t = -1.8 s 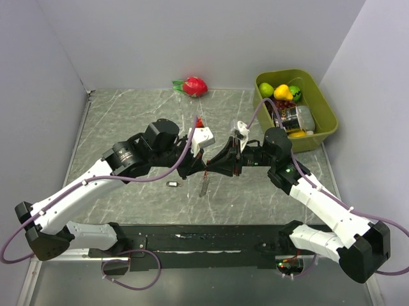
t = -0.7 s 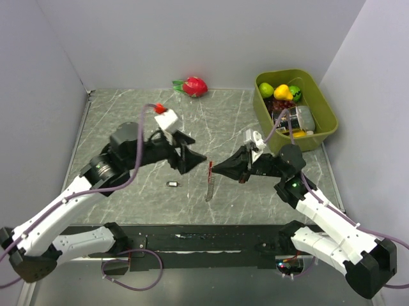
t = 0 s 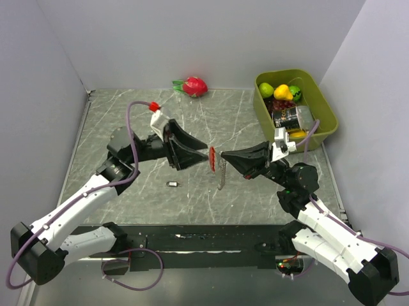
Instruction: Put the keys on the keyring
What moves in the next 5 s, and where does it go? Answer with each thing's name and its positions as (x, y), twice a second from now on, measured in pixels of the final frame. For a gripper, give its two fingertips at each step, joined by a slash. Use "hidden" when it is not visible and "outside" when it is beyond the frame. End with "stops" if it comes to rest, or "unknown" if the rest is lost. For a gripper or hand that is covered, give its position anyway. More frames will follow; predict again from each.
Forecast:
metal keyring holder with red handle: (219, 168) (219, 170) (217, 170) (215, 170) (212, 171) (213, 175) (212, 174) (214, 169) (215, 166) stops
robot's left gripper: (207, 145)/(209, 156) (215, 146)/(218, 155) (218, 149)/(219, 149) (216, 151)/(216, 151) (213, 154)/(213, 154) (213, 156)/(213, 156) (212, 153)/(213, 156) (197, 142)/(201, 151) (204, 144)/(206, 152) (214, 149)/(215, 154) (216, 150)/(216, 150)
robot's right gripper: (222, 152)/(222, 152) (221, 151)/(221, 151) (219, 152)/(219, 152) (214, 162)/(219, 140) (217, 160)/(217, 146) (214, 158)/(214, 158) (212, 157)/(212, 157) (214, 154)/(214, 154) (217, 151)/(217, 151) stops

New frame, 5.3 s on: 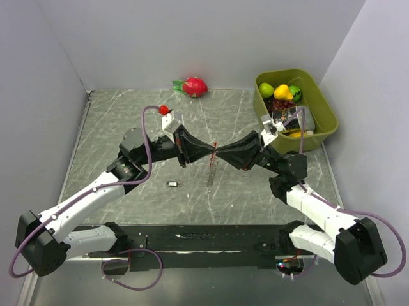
metal keyring holder with red handle: (213, 166) (206, 168) (201, 164) (189, 157) (160, 149) (147, 150) (141, 152) (141, 152) (143, 151) (143, 152) (143, 155)
robot's left gripper: (215, 149)/(215, 149) (208, 153)/(208, 153) (206, 154)/(206, 154) (191, 144)/(191, 144) (157, 134)/(157, 134) (137, 138)/(137, 138) stops
robot's right gripper: (216, 152)/(216, 149) (224, 164)/(226, 145) (222, 161)/(226, 146) (219, 161)/(228, 153) (205, 165)/(217, 160) (184, 174)/(200, 167) (172, 182)/(185, 173) (175, 185)/(183, 179) (176, 184)/(180, 181) (180, 183)/(180, 183) (165, 184)/(174, 178)

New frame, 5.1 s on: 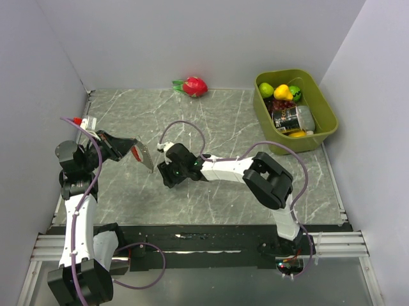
metal keyring holder with red handle: (143, 155) (144, 151) (143, 151) (144, 152) (144, 153) (143, 154) (143, 154) (154, 156) (149, 152) stops
key with black tag: hidden hidden (173, 185) (173, 185) (170, 187) (171, 189) (180, 180) (183, 175) stops
robot's left gripper: (135, 140)/(135, 140) (135, 140)/(135, 140) (135, 140)/(135, 140) (135, 140)/(135, 140) (135, 140)/(135, 140) (136, 140)/(136, 140) (136, 141)/(136, 141) (147, 145)/(147, 145) (145, 143)/(145, 143) (140, 141)/(140, 141) (140, 142)/(140, 142)
robot's right gripper: (165, 184)/(173, 178) (169, 181)/(171, 180) (175, 180)/(176, 179) (174, 185)/(180, 181) (174, 189)/(177, 187) (175, 187)/(175, 187) (181, 179)/(181, 179) (197, 165)/(197, 165) (178, 167)/(186, 163) (179, 176)/(187, 173) (180, 180)/(189, 178)

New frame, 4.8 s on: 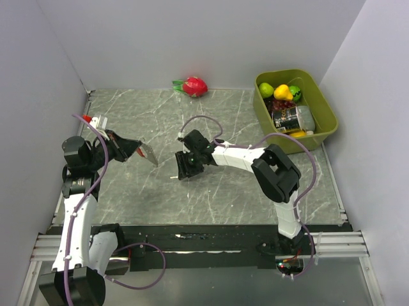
robot's right gripper: (180, 178)/(188, 176) (181, 176)/(187, 175) (180, 172)/(181, 172) (181, 172)/(181, 172) (187, 179)/(193, 175) (189, 173)/(196, 170) (190, 175)/(195, 174) (191, 176)/(191, 176) stops

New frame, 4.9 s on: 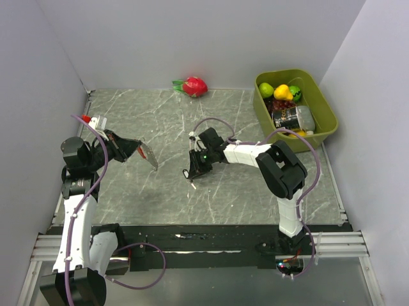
metal keyring holder with red handle: (148, 154) (147, 154) (151, 156) (160, 162) (170, 170) (176, 178) (177, 180) (178, 180) stops
key with black tag: (189, 177) (188, 178) (189, 178) (190, 176) (193, 180) (192, 180) (187, 176) (185, 180) (183, 180) stops
robot's left gripper: (140, 142)/(140, 142) (140, 142)/(140, 142) (140, 142)/(140, 142) (149, 146)/(149, 146) (164, 158)/(164, 158) (170, 166)/(170, 166) (173, 169)/(173, 169) (176, 171)/(176, 171) stops
robot's right gripper: (189, 178)/(191, 177) (189, 179)/(189, 179) (191, 177)/(191, 177) (193, 172)/(193, 172) (195, 175)/(195, 175) (195, 177)/(195, 177) (191, 171)/(191, 171) (184, 173)/(184, 173) (181, 171)/(181, 171) stops

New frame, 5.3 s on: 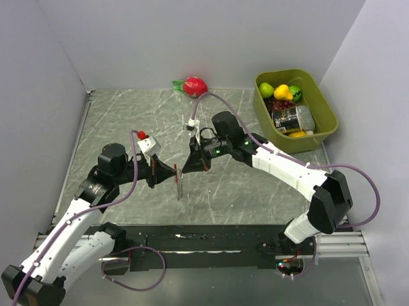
metal keyring holder with red handle: (178, 182) (180, 183) (189, 183) (195, 184) (195, 182) (196, 178) (196, 180) (196, 184) (200, 192) (200, 188) (198, 193)
key with black tag: (181, 178) (180, 178) (191, 179) (197, 181) (198, 181) (199, 180) (198, 179) (198, 180) (203, 185) stops
robot's left gripper: (176, 172)/(176, 172) (176, 169)/(176, 169) (183, 165)/(183, 165) (195, 171)/(195, 171) (195, 171)/(195, 171) (195, 170)/(195, 170) (192, 169)/(193, 171) (189, 163)/(192, 172) (196, 169)/(199, 177) (200, 170)/(201, 174) (201, 173)/(201, 173)
robot's right gripper: (182, 171)/(182, 171) (185, 179)/(185, 171) (201, 181)/(199, 160) (197, 176)/(194, 160) (197, 176)/(196, 166) (196, 171)/(196, 170) (197, 171)/(197, 171) (198, 170)/(198, 170) (202, 181)/(202, 181) stops

